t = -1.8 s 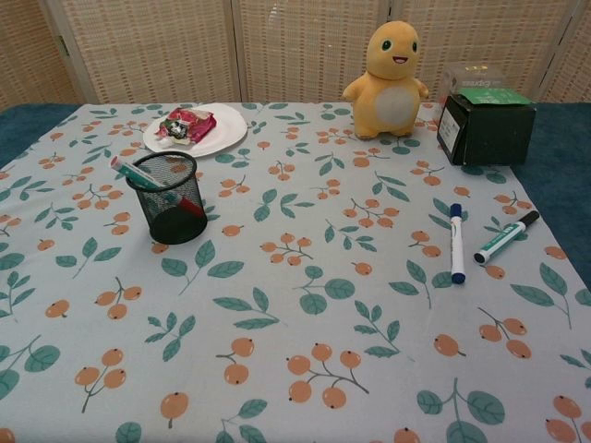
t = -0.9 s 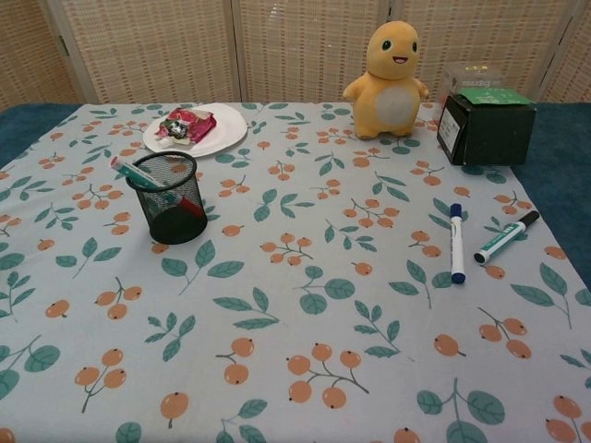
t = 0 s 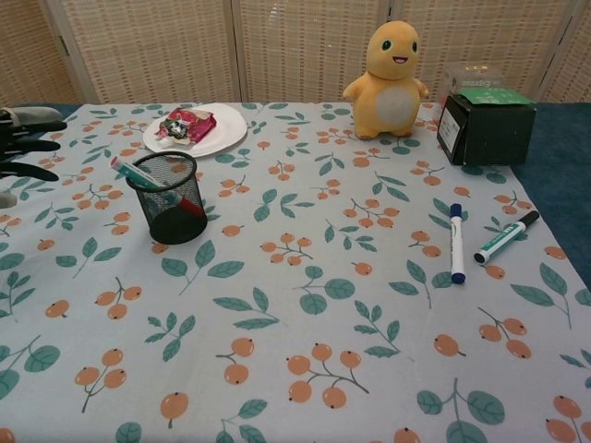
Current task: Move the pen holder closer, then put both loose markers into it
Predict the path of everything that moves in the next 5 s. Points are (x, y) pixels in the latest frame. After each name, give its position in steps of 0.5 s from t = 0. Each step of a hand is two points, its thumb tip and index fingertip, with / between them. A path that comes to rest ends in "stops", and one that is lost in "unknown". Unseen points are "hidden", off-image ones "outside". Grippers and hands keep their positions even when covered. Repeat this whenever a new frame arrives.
black mesh pen holder: (170, 198) (170, 198) (170, 198) (174, 200) (180, 205) (179, 210) (198, 207) (244, 206) (310, 234) (326, 240) (327, 241)
red-capped marker: (157, 187) (157, 187) (157, 187) (161, 188) (169, 192) (169, 197) (190, 189) (235, 188) (299, 216) (317, 226) (316, 229)
left robot hand: (17, 200)/(63, 116) (64, 200)/(97, 131) (113, 204)/(136, 144) (155, 209)/(175, 150) (180, 209)/(198, 152) (190, 210)/(205, 155) (211, 206)/(232, 144) (262, 208)/(284, 138) (337, 240)/(348, 167) (352, 260)/(357, 171) (307, 239)/(323, 141)

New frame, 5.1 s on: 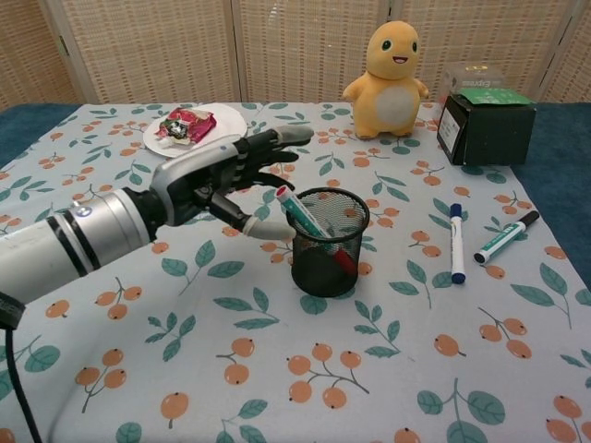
blue-capped marker: (457, 244) (457, 244) (457, 244) (457, 244) (457, 244) (457, 244) (457, 244) (457, 244) (457, 243) (466, 241) (469, 204)
right robot hand: outside outside (589, 208)/(573, 154) (576, 216)/(533, 176) (542, 227)/(511, 205) (522, 246)/(496, 232) (483, 259)/(459, 246) (464, 264)/(440, 253) (464, 265)/(438, 259) (469, 259)/(459, 247) (471, 226)/(460, 215)

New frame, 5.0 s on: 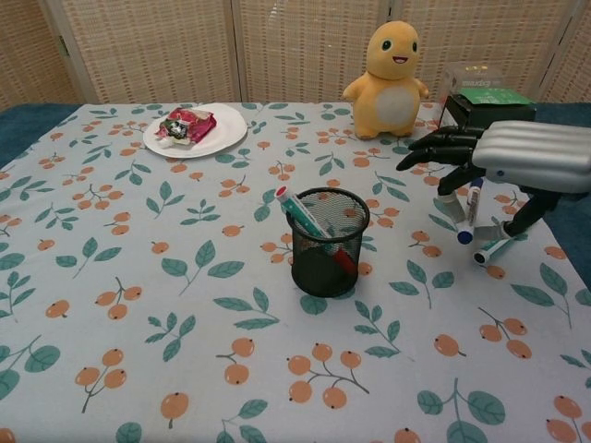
blue-capped marker: (471, 209) (435, 133) (356, 149) (324, 217) (334, 236) stops
right robot hand: (474, 233)/(463, 221) (433, 134)/(429, 116) (349, 140)/(354, 119) (325, 197)/(302, 148) (396, 186)/(347, 94) (518, 195)/(454, 139) (553, 225)/(511, 197) (525, 242)/(501, 222) (505, 251)/(487, 234) (496, 255)/(477, 240) (490, 261)/(480, 246)

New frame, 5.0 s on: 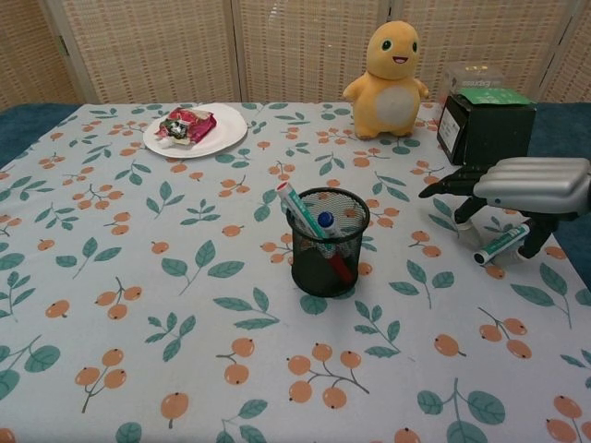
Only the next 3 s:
black-capped marker: (508, 240) (506, 235) (501, 192) (411, 168) (329, 204) (319, 236) (319, 236)
right robot hand: (490, 261)/(480, 246) (485, 260)/(489, 242) (486, 209)/(487, 187) (394, 148)/(423, 124) (332, 125)/(370, 100) (378, 133)/(366, 91) (516, 153)/(467, 48)

